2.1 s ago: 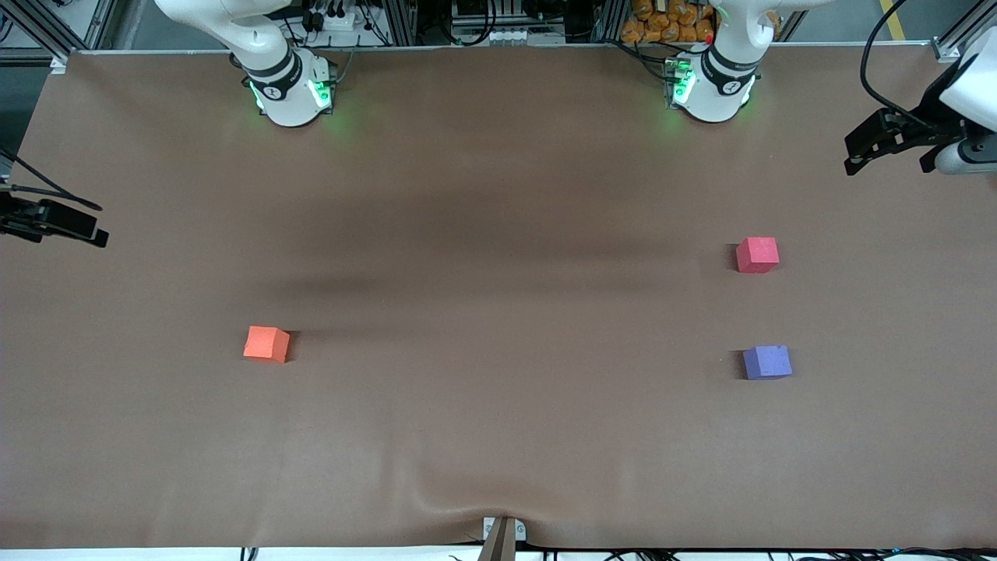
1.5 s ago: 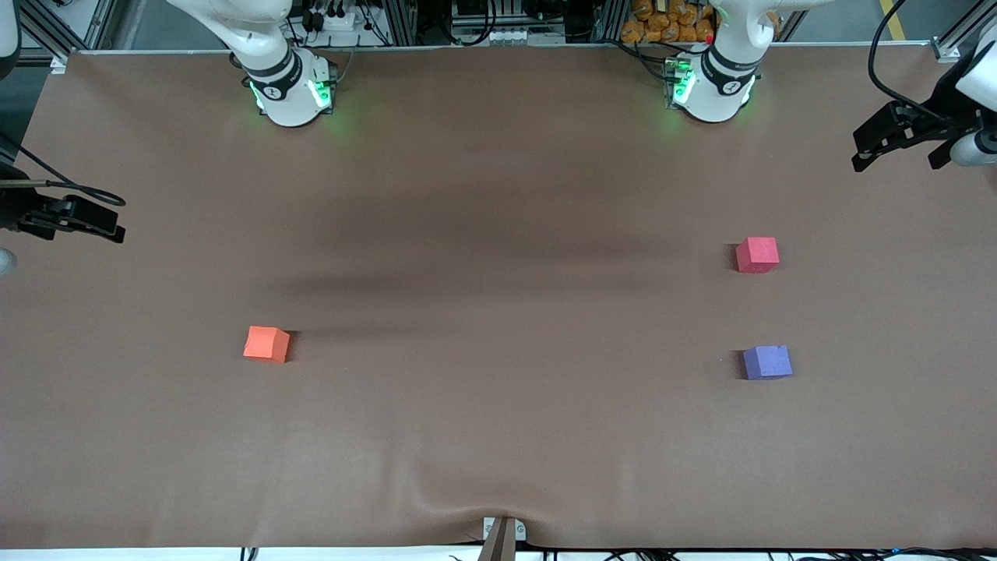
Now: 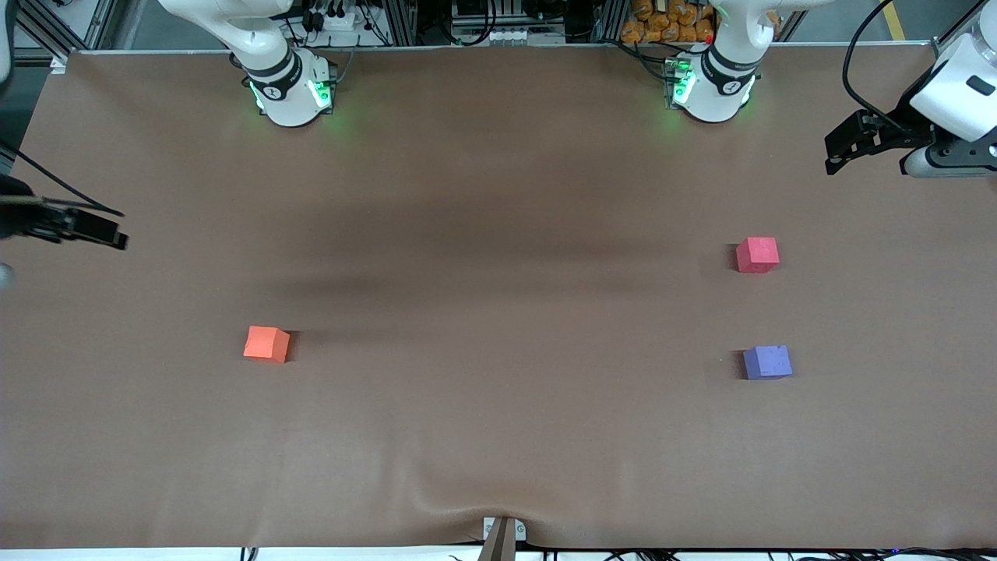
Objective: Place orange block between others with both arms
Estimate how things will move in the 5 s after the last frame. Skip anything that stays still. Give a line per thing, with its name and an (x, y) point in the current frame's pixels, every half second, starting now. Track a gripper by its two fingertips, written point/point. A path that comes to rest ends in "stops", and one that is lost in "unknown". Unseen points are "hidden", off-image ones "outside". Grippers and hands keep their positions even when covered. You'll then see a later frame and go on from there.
orange block: (266, 344) (266, 344) (266, 344) (266, 344) (268, 345) (276, 347) (283, 350) (335, 345) (422, 320) (496, 282) (514, 280)
robot's left gripper: (831, 170)/(898, 169) (827, 177)/(893, 176) (820, 186)/(885, 185) (809, 193)/(872, 193) (801, 193)/(864, 194) (798, 193)/(861, 195) (798, 194)/(861, 196) (797, 195)/(860, 197) (796, 195)/(859, 197) (794, 197)/(856, 199) (787, 201)/(850, 203)
robot's right gripper: (69, 238)/(127, 244) (199, 320)/(238, 328) (228, 339)/(269, 343) (228, 338)/(270, 341) (237, 338)/(277, 342) (251, 338)/(273, 341) (256, 340)/(277, 341) (318, 342)/(337, 337) (408, 310)/(428, 305) (480, 270)/(500, 268) (486, 268)/(524, 267)

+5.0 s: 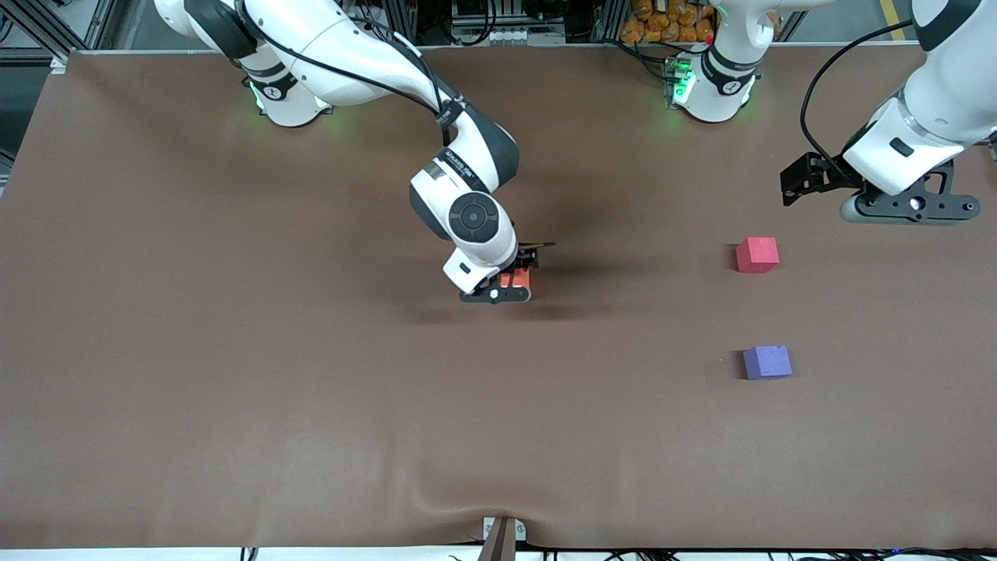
orange block: (514, 280) (514, 280) (514, 280) (514, 280) (514, 280) (514, 280) (514, 280) hidden hidden hidden (787, 321)
robot's left gripper: (787, 201)/(850, 203) (786, 204)/(848, 206) (775, 211)/(837, 214) (676, 245)/(732, 247) (528, 278)/(575, 271) (495, 283)/(538, 280) (488, 272)/(529, 272) (495, 275)/(533, 274) (522, 295)/(547, 293) (691, 321)/(719, 318) (776, 314)/(800, 312)
robot's right gripper: (487, 267)/(523, 266) (447, 296)/(491, 298) (333, 350)/(377, 346) (171, 331)/(218, 325) (91, 252)/(148, 245) (69, 220)/(129, 219) (47, 204)/(110, 206) (41, 198)/(105, 200) stops

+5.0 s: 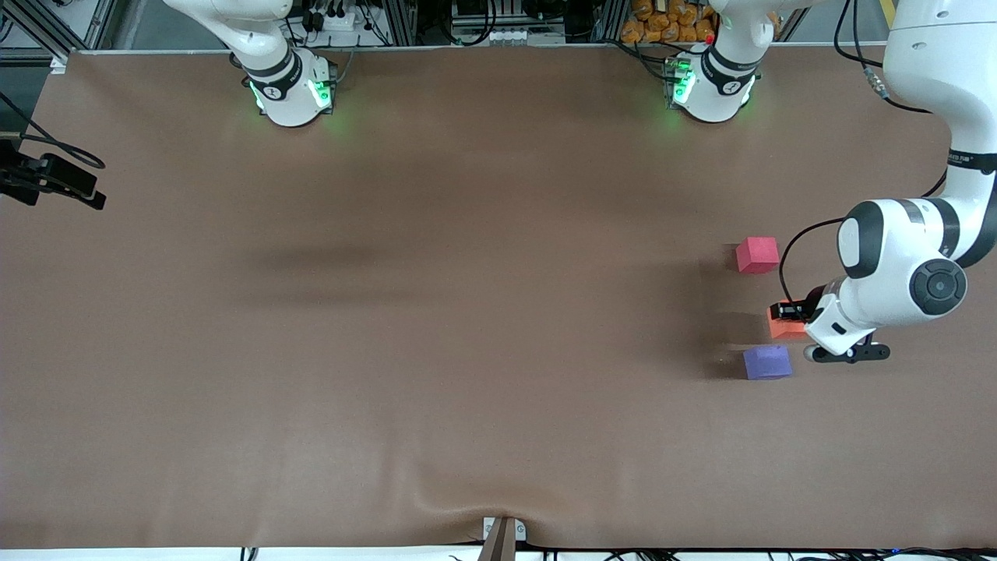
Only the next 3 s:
orange block: (788, 321) (772, 313) (761, 312) stops
robot's left gripper: (775, 315)/(800, 313) (761, 304)/(784, 303) (749, 304)/(772, 304) (741, 309)/(772, 308) (767, 326)/(813, 320) (796, 290)/(853, 277) (801, 222)/(867, 213)

